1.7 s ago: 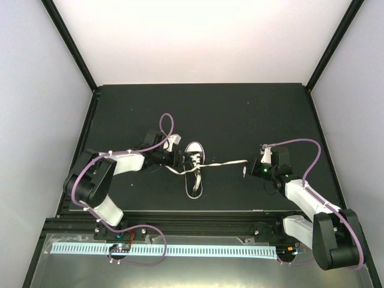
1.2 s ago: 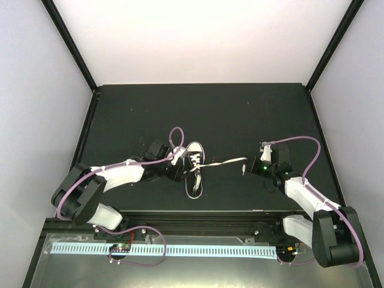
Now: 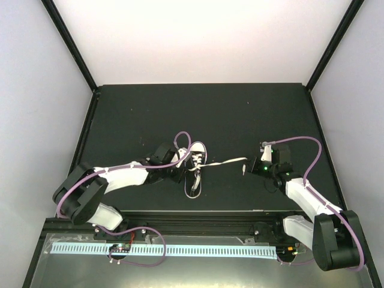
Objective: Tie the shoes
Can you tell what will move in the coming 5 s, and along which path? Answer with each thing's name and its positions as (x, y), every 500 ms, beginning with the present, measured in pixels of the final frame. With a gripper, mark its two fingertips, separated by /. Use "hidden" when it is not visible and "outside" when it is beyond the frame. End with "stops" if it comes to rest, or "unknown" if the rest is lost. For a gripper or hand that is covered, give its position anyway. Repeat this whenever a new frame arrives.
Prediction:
white shoelace: (206, 165) (206, 165) (203, 163) (199, 164) (197, 166) (196, 166) (195, 167) (193, 166) stops
left gripper: (188, 173)/(185, 179) (189, 171)/(186, 177) (192, 169)/(189, 174) (193, 169)/(190, 174) (199, 166)/(197, 171) (199, 165)/(197, 169) (198, 163)/(196, 168) (191, 160)/(189, 166) (185, 157)/(182, 163) (182, 156)/(179, 163) (180, 156)/(177, 166)
right gripper: (246, 159)/(244, 164) (246, 159)/(244, 164) (232, 152)/(230, 156) (211, 156)/(211, 160) (201, 171)/(201, 175) (199, 169)/(198, 173) (198, 168)/(196, 171) stops

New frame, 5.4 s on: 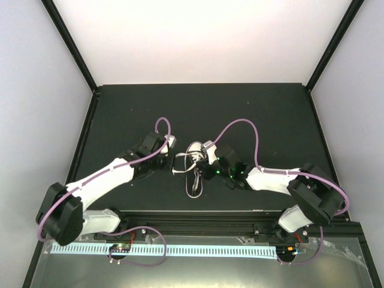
white shoelace: (192, 166) (197, 173) (197, 175) (196, 174) (196, 174) (196, 174) (196, 173) (197, 173) (197, 173) (197, 170) (196, 169)
left gripper: (175, 157)/(172, 169) (201, 191)/(198, 195) (203, 185)/(200, 191) (203, 168)/(201, 174) (203, 158)/(202, 165) (201, 159)/(200, 165) (200, 159)/(198, 164) (198, 160)/(197, 164) (198, 160)/(197, 164) (198, 166)/(196, 171) (195, 178)/(193, 182)
right gripper: (197, 163)/(196, 167) (197, 163)/(196, 167) (197, 163)/(196, 167) (198, 164)/(196, 168) (198, 165)/(197, 169) (200, 172)/(199, 176) (202, 179)/(201, 184) (204, 186)/(203, 191) (204, 183)/(202, 187) (202, 173)/(201, 177) (201, 166)/(200, 170)

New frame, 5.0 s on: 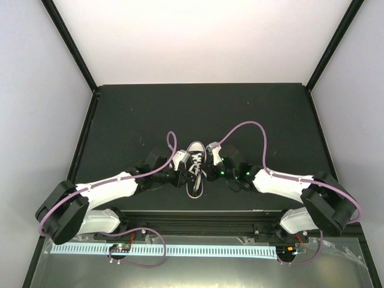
left gripper: (196, 177)/(194, 181) (190, 185)/(188, 188) (189, 177)/(188, 181) (191, 169)/(190, 175) (192, 168)/(191, 173) (192, 169)/(191, 174) (192, 169)/(191, 174) (193, 169)/(192, 175) (189, 164)/(189, 171) (191, 166)/(190, 172) (192, 168)/(191, 173)

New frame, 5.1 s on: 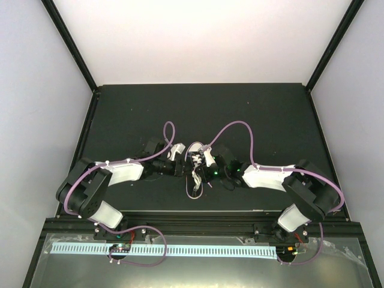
left gripper: (193, 168)/(191, 173) (193, 166)/(192, 172) (193, 167)/(192, 172) (193, 168)/(191, 172) (192, 168)/(191, 172) (191, 168)/(190, 171) (190, 167)/(189, 170) (188, 167)/(187, 170) (181, 163)/(181, 166) (176, 161)/(176, 165) (184, 157)/(182, 163)
right gripper: (196, 168)/(195, 172) (197, 168)/(196, 172) (197, 168)/(196, 172) (197, 168)/(196, 172) (198, 173)/(197, 177) (198, 177)/(196, 181) (195, 173)/(193, 178) (203, 163)/(202, 167) (210, 161)/(209, 164) (211, 161)/(210, 164) (203, 153)/(204, 159)

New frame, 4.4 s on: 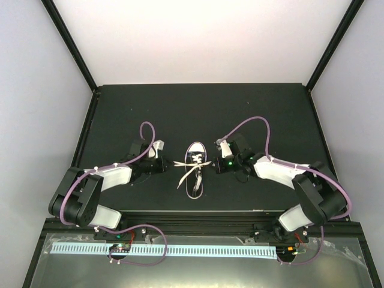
left gripper: (175, 162)/(175, 165) (183, 158)/(181, 163) (192, 161)/(189, 167) (196, 162)/(192, 168) (197, 162)/(194, 167) (197, 162)/(194, 166) (197, 162)/(194, 166) (197, 162)/(194, 166) (197, 161)/(194, 166) (193, 158)/(191, 164) (194, 161)/(191, 168)
right gripper: (212, 162)/(211, 165) (204, 154)/(205, 159) (207, 160)/(208, 166) (206, 163)/(206, 168) (202, 163)/(203, 167) (202, 163)/(203, 167) (202, 164)/(202, 169) (201, 164)/(202, 169) (201, 164)/(202, 168) (209, 167)/(210, 172) (205, 163)/(205, 167)

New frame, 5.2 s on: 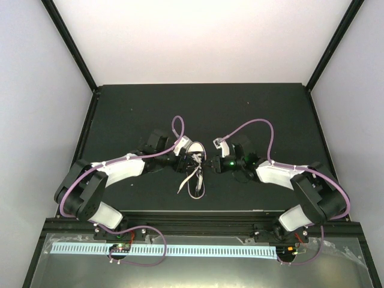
right gripper: (203, 162)/(204, 166) (204, 163)/(204, 167) (204, 164)/(205, 168) (203, 164)/(204, 168) (204, 164)/(204, 168) (208, 167)/(208, 171) (214, 172)/(214, 175) (218, 172)/(217, 177) (212, 164)/(212, 171) (204, 160)/(204, 165) (206, 161)/(206, 165)

